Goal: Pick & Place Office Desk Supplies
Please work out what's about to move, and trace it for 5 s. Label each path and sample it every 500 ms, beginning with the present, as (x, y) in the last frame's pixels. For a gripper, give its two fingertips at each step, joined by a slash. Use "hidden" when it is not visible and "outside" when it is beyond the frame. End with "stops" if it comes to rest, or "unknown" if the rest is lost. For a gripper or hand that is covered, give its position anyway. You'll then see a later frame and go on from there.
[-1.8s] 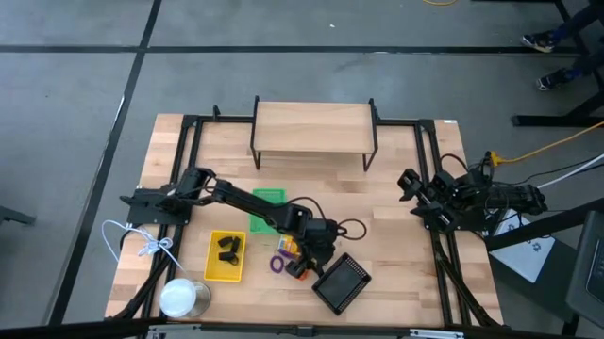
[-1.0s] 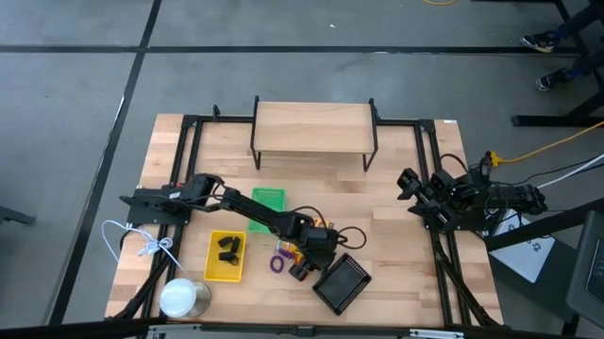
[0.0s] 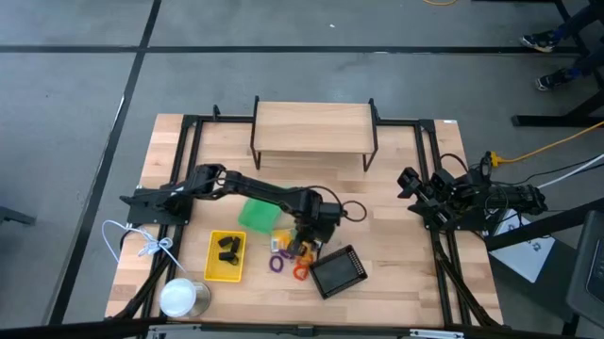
small black clip: (311, 246) (285, 242) (259, 238) (233, 234) (226, 244) stops
robot's left gripper: (313, 236)/(313, 236) (315, 227)/(315, 227) (317, 196)/(317, 196) (240, 229)/(240, 230) (221, 251)/(221, 251) (221, 247)/(221, 253) (236, 250)/(237, 257) (260, 206)/(261, 212) (266, 212)/(268, 218) (270, 226)/(272, 231) (274, 220)/(273, 227)
robot's right gripper: (408, 207)/(398, 196) (408, 208)/(398, 196) (410, 207)/(401, 195) (409, 202)/(399, 191) (406, 199)/(398, 188) (401, 198)/(393, 188) (413, 175)/(403, 168) (413, 155)/(405, 152) (409, 155)/(400, 153) (350, 158)/(355, 151) (352, 123)/(359, 116)

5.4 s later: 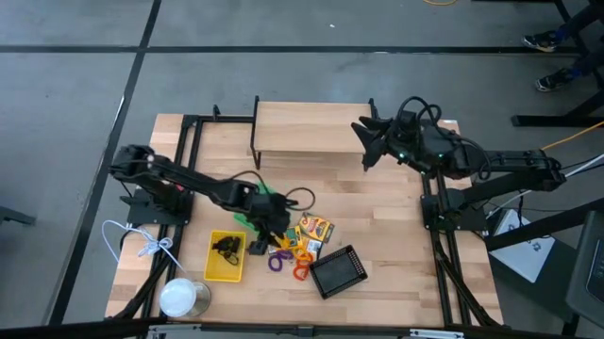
purple ring: (285, 254) (285, 254) (285, 254) (283, 258) (282, 259) (281, 260) (281, 260) (281, 260) (287, 254) (290, 218) (264, 206)
robot's left gripper: (287, 235)/(284, 242) (298, 242)/(296, 249) (291, 247)/(290, 254) (291, 247)/(289, 254) (291, 244)/(291, 250) (288, 248)/(286, 255) (286, 248)/(285, 254) (282, 262)/(282, 262) (292, 254)/(291, 254) (300, 216)/(300, 216) (260, 202)/(260, 203)
robot's right gripper: (352, 124)/(359, 118) (347, 137)/(353, 129) (345, 143)/(350, 134) (345, 143)/(350, 134) (345, 143)/(350, 134) (345, 143)/(350, 134) (345, 143)/(350, 134) (345, 144)/(351, 134) (346, 149)/(349, 138) (379, 134)/(382, 123) (364, 133)/(369, 123)

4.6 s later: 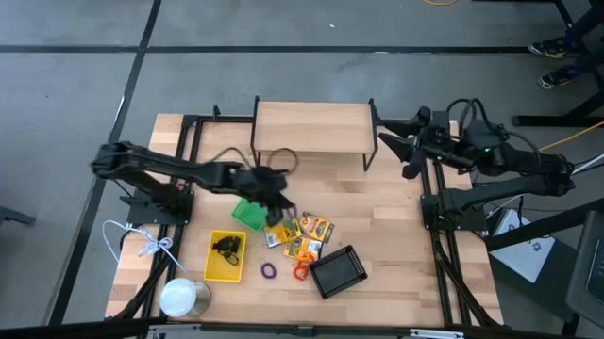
purple ring: (291, 211) (257, 204) (262, 205) (262, 205) (262, 205) (262, 205) (262, 205) (262, 205) hidden (262, 205) (262, 205)
purple ring: (269, 270) (269, 270) (269, 270) (269, 270) (269, 270) hidden (269, 270) (269, 262) (271, 246) (260, 203) (259, 207)
robot's left gripper: (292, 209)/(292, 209) (258, 201)/(258, 202) (258, 195)/(260, 202) (261, 231)/(258, 240) (283, 261)/(281, 270) (273, 266)/(270, 275) (272, 263)/(269, 272) (269, 272)/(269, 272) (274, 241)/(274, 241) (262, 195)/(262, 195) (256, 198)/(257, 204)
robot's right gripper: (378, 134)/(382, 123) (361, 131)/(367, 122) (353, 128)/(359, 120) (351, 133)/(356, 124) (346, 151)/(349, 141) (346, 158)/(347, 147) (346, 158)/(347, 147) (346, 156)/(348, 145) (346, 154)/(348, 143) (347, 149)/(349, 140) (348, 141)/(352, 133)

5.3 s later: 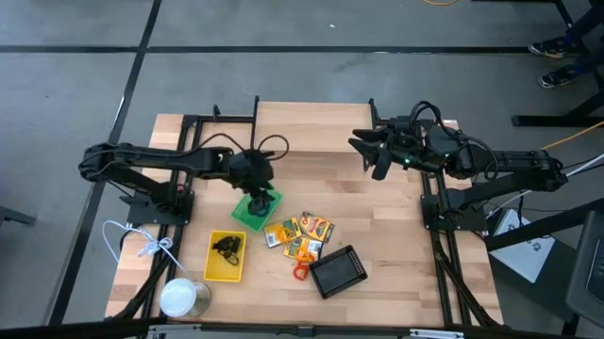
yellow ring: (281, 234) (281, 234) (281, 234) (281, 234) (282, 231) (286, 215) (257, 188) (254, 205) (259, 205) stops
robot's left gripper: (275, 191)/(276, 200) (290, 212)/(289, 221) (291, 229)/(288, 237) (291, 227)/(288, 234) (289, 232)/(289, 232) (300, 206)/(300, 206) (259, 183)/(259, 183) (255, 199)/(255, 201) (273, 193)/(274, 200) (301, 207)/(302, 214) (311, 238)/(310, 245)
robot's right gripper: (349, 140)/(353, 131) (349, 141)/(353, 132) (347, 149)/(350, 139) (347, 149)/(350, 140) (347, 149)/(350, 140) (347, 149)/(350, 139) (344, 150)/(348, 141) (341, 149)/(345, 140) (341, 144)/(345, 135) (361, 159)/(357, 150) (435, 166)/(427, 151)

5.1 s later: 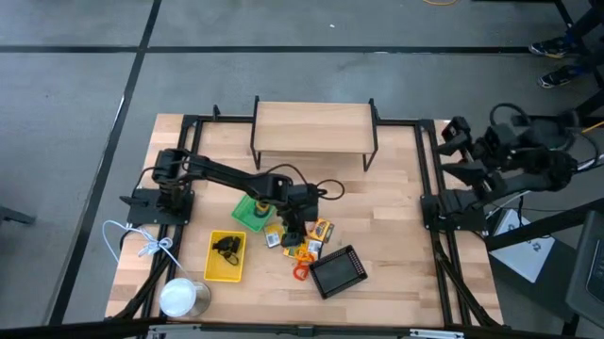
yellow ring: (299, 245) (299, 245) (298, 242) (298, 239) (295, 231) hidden (258, 210) (258, 214) stops
robot's left gripper: (307, 240)/(305, 247) (305, 245)/(303, 252) (303, 252)/(301, 259) (303, 250)/(303, 251) (303, 227)/(303, 227) (273, 210)/(273, 210) (260, 204)/(260, 204) (262, 203)/(263, 206) (263, 200)/(264, 208) (291, 211)/(292, 220) (317, 239)/(314, 250)
robot's right gripper: (437, 167)/(429, 152) (436, 183)/(427, 169) (440, 186)/(430, 172) (438, 187)/(429, 173) (438, 186)/(429, 172) (435, 180)/(427, 166) (433, 176)/(426, 162) (432, 175)/(425, 162) (431, 176)/(423, 163) (431, 176)/(423, 163) (428, 182)/(420, 169)

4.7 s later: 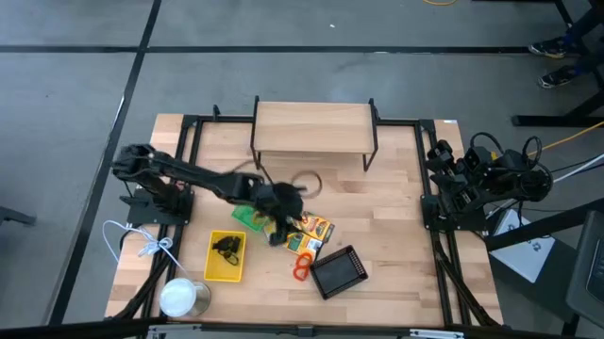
orange ring: (304, 261) (304, 261) (304, 261) (304, 261) (304, 257) (293, 228) (273, 203) (261, 201) (256, 209) hidden hidden
robot's left gripper: (303, 225)/(302, 235) (318, 242)/(315, 252) (311, 249)/(308, 258) (309, 252)/(307, 258) (307, 252)/(307, 253) (301, 227)/(301, 227) (271, 191)/(271, 191) (253, 196)/(254, 197) (250, 204)/(252, 208) (279, 206)/(280, 214) (296, 252)/(295, 261)
robot's right gripper: (430, 177)/(422, 164) (430, 186)/(421, 173) (430, 189)/(421, 177) (430, 190)/(421, 177) (430, 189)/(420, 177) (429, 187)/(420, 174) (428, 184)/(420, 172) (427, 182)/(419, 169) (427, 182)/(419, 169) (426, 182)/(419, 170) (422, 187)/(415, 175)

